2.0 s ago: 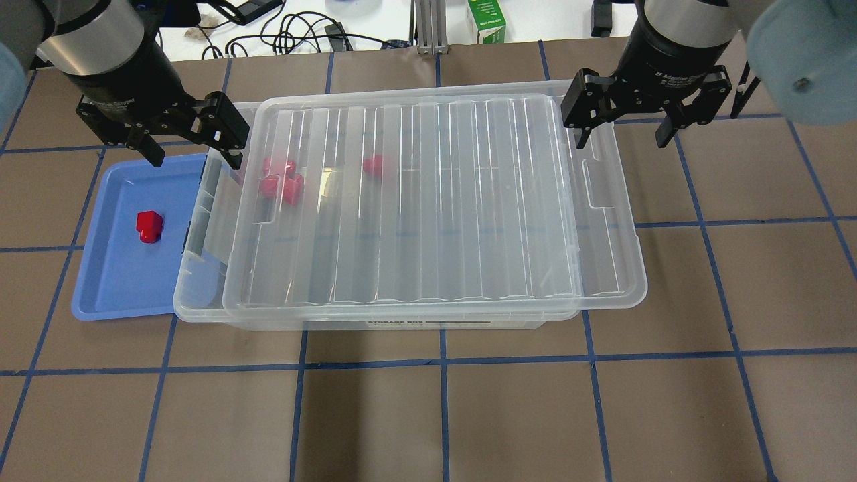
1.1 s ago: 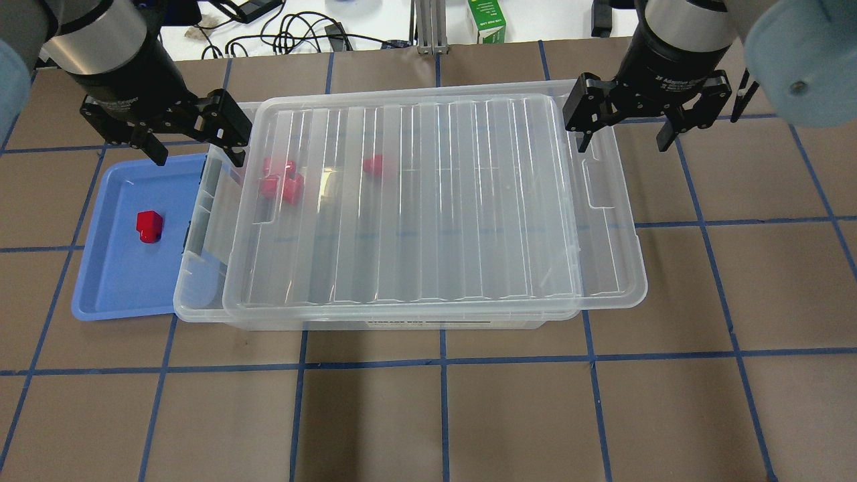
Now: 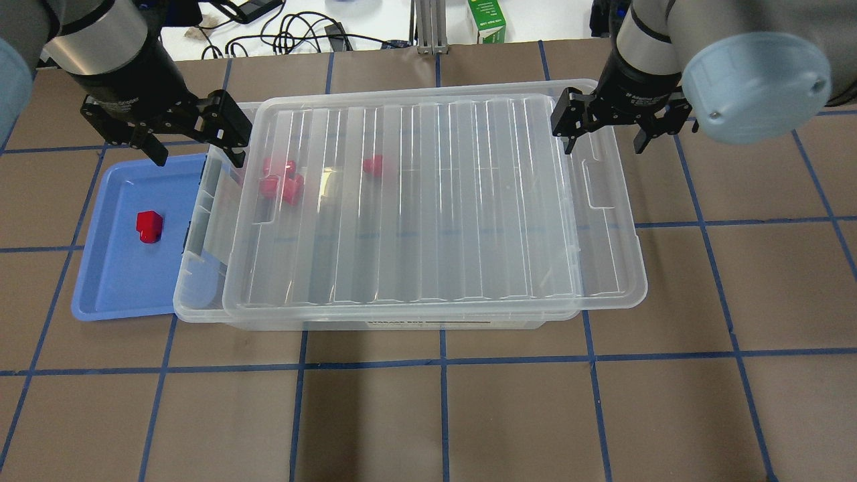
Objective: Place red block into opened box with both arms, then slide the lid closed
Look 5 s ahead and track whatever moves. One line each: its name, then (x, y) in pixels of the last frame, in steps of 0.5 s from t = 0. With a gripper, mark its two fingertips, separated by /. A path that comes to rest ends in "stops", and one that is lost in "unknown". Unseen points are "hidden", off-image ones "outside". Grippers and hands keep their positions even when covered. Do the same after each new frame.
red block: (149, 226) (149, 226) (149, 226) (149, 226) (149, 226) (149, 226) (149, 226) (147, 226) (145, 227) (142, 227) (142, 208)
clear plastic lid: (433, 198) (433, 198) (442, 198) (488, 197) (509, 196) (523, 195) stops
robot's left gripper: (170, 161)/(240, 161) (169, 161)/(239, 161) (169, 160)/(239, 161) (168, 160)/(239, 161) (168, 160)/(238, 161) (109, 156)/(176, 150) (83, 187)/(135, 179) (110, 224)/(154, 220) (118, 239)/(160, 234) (136, 235)/(154, 233) (121, 199)/(139, 198)
robot's right gripper: (571, 158)/(631, 158) (598, 176)/(658, 176) (617, 183)/(677, 182) (665, 180)/(726, 179) (688, 181)/(750, 183) (699, 181)/(762, 184) (702, 180)/(765, 183) (689, 157)/(754, 161) (614, 126)/(686, 132) (597, 132)/(673, 139) (596, 133)/(672, 140)

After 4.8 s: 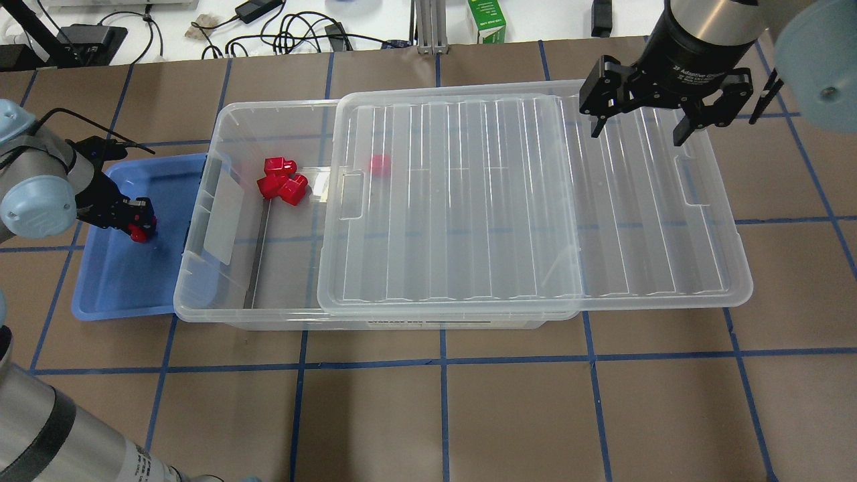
red block: (141, 228) (144, 184) (154, 149) (231, 201) (264, 224) (281, 237) (288, 248) (293, 256) stops
robot's left gripper: (129, 220)/(146, 219) (112, 175)/(131, 174) (177, 156)/(198, 156) (244, 213)/(264, 212) (268, 230)/(288, 229) (280, 243)/(298, 241) (285, 254)/(303, 252) (252, 212)/(292, 209) (212, 147)/(266, 143) (214, 138)/(282, 140) (170, 139)/(239, 140)
robot's right gripper: (596, 132)/(672, 140) (596, 133)/(672, 140) (596, 132)/(672, 139) (596, 131)/(672, 138) (597, 130)/(674, 137) (607, 131)/(683, 138) (655, 121)/(733, 121) (756, 127)/(829, 119) (773, 165)/(836, 159) (746, 192)/(807, 189) (720, 192)/(780, 190)

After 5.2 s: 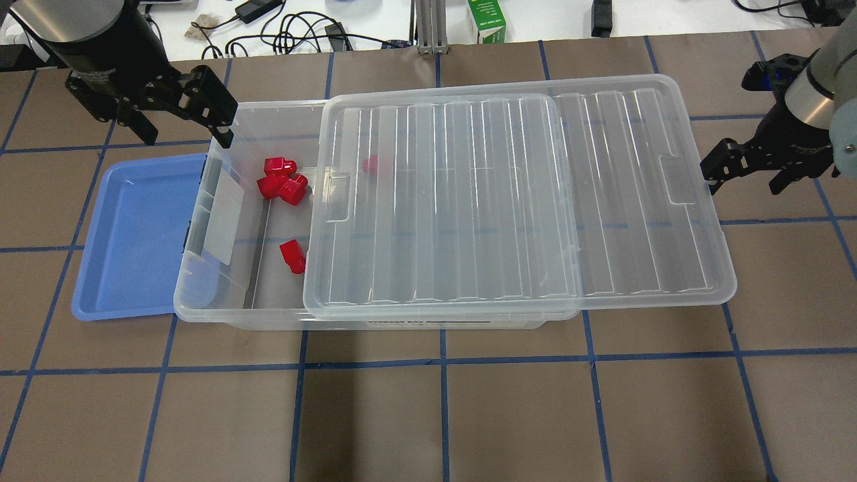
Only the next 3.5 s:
clear plastic lid: (510, 195) (454, 198) (432, 199) (413, 200) (398, 201) stops
robot's left gripper: (159, 141)/(228, 143) (162, 155)/(229, 156) (161, 157)/(229, 158) (161, 159)/(229, 159) (161, 161)/(231, 157) (162, 160)/(231, 156) (170, 150)/(239, 147) (172, 149)/(241, 146)
robot's right gripper: (709, 191)/(769, 190) (652, 189)/(711, 190) (604, 188)/(662, 191) (591, 184)/(648, 189) (613, 152)/(676, 154) (583, 129)/(658, 134) (574, 130)/(650, 136) (574, 131)/(650, 136)

